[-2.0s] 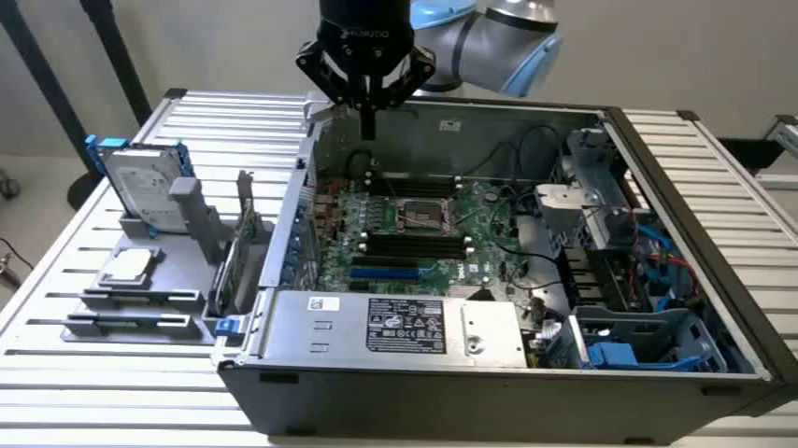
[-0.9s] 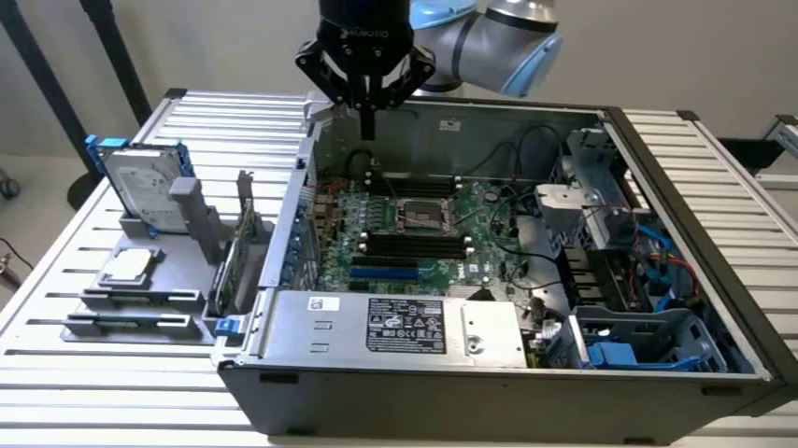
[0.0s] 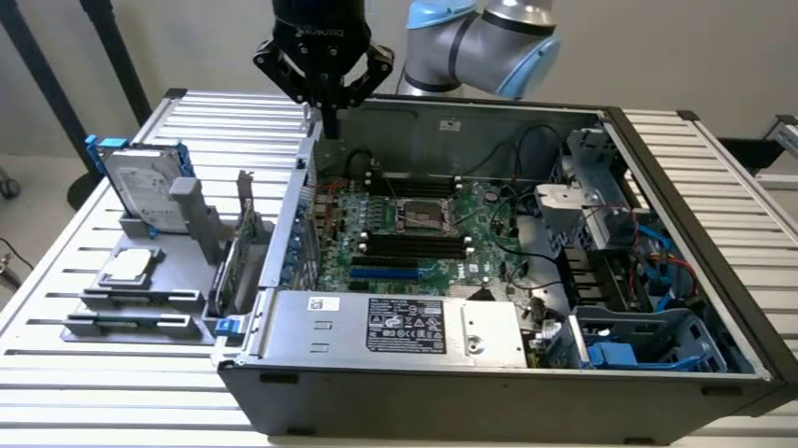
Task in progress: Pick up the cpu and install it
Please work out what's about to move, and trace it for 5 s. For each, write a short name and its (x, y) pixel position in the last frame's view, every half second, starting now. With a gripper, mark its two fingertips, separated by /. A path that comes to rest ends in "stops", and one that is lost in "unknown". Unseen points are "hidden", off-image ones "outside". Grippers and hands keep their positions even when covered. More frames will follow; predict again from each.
gripper: (334, 135)/(334, 135) (313, 135)/(312, 135) (292, 136)/(291, 136) (271, 137)/(270, 137) (250, 139)/(249, 139) (229, 143)/(228, 142) (209, 146)/(209, 146) (189, 149)/(188, 149) (169, 152)/(169, 152) (150, 155)/(149, 155) (130, 158)/(129, 158)

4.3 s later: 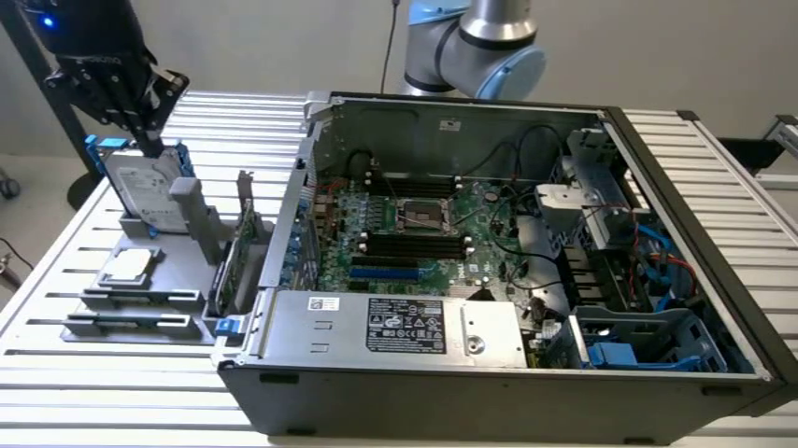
gripper: (157, 154)/(157, 154) (138, 157)/(137, 157) (118, 159)/(118, 159) (98, 161)/(98, 161) (86, 162)/(86, 162) (86, 162)/(86, 162) (86, 162)/(86, 162) (89, 162)/(83, 162) (98, 162)/(73, 161) (107, 163)/(64, 160) (113, 169)/(64, 166)

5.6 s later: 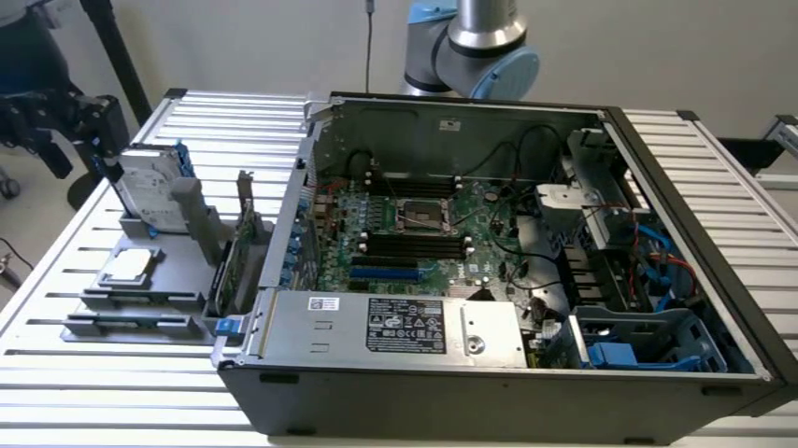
gripper: (116, 178)/(69, 174) (119, 185)/(72, 181) (121, 192)/(74, 189) (123, 199)/(77, 196) (124, 208)/(77, 205) (126, 215)/(79, 213) (127, 222)/(81, 220) (130, 229)/(83, 227) (132, 235)/(86, 233) (135, 240)/(89, 238) (138, 245)/(93, 243)

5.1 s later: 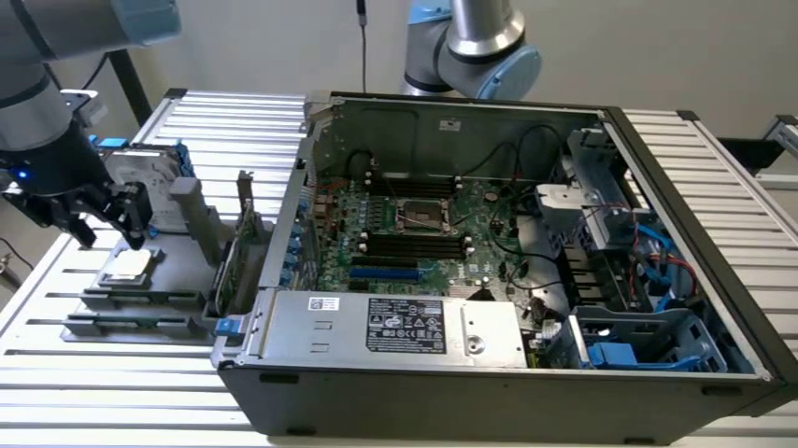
gripper: (138, 246)/(94, 244) (141, 250)/(97, 249) (144, 254)/(100, 253) (147, 259)/(104, 258) (149, 262)/(106, 261) (150, 264)/(107, 263) stops

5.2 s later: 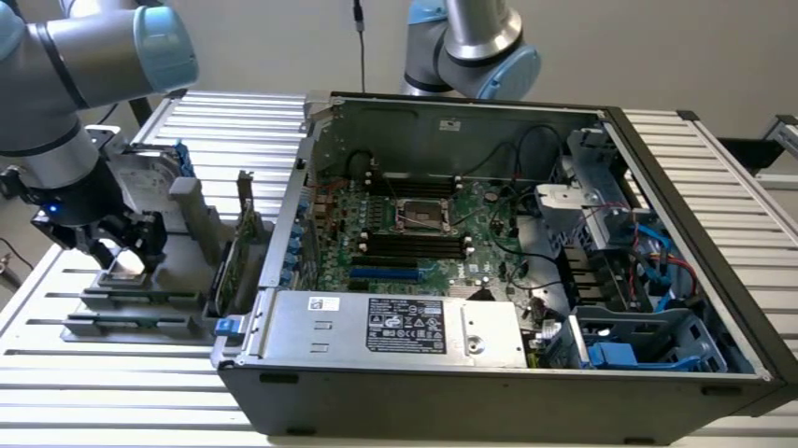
silver square CPU: (130, 265) (130, 265) (130, 265) (130, 265) (129, 264) (126, 260) (120, 252) (111, 241) (103, 227) (96, 213) (91, 199)
gripper: (153, 267)/(112, 265) (153, 267)/(112, 265) (150, 268)/(115, 265) (149, 268)/(115, 266) (149, 268)/(115, 266) (147, 265)/(113, 263) (141, 256)/(106, 254) (134, 245)/(98, 243) (127, 232)/(90, 230) (121, 218)/(82, 216) (118, 204)/(78, 202)

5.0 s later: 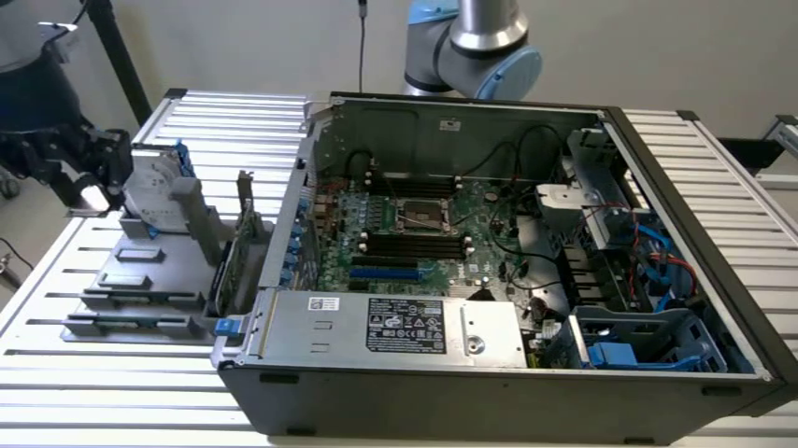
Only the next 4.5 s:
silver square CPU: (91, 199) (93, 186) (100, 172) (111, 157) (130, 152) (150, 148) (173, 146) (195, 145) (218, 143) (240, 141)
gripper: (118, 204)/(78, 202) (119, 190)/(78, 188) (125, 175)/(82, 173) (138, 162)/(94, 159) (157, 155)/(112, 152) (178, 154)/(134, 151) (200, 152)/(156, 149) (223, 150)/(179, 147) (245, 148)/(201, 146) (266, 147)/(223, 144)

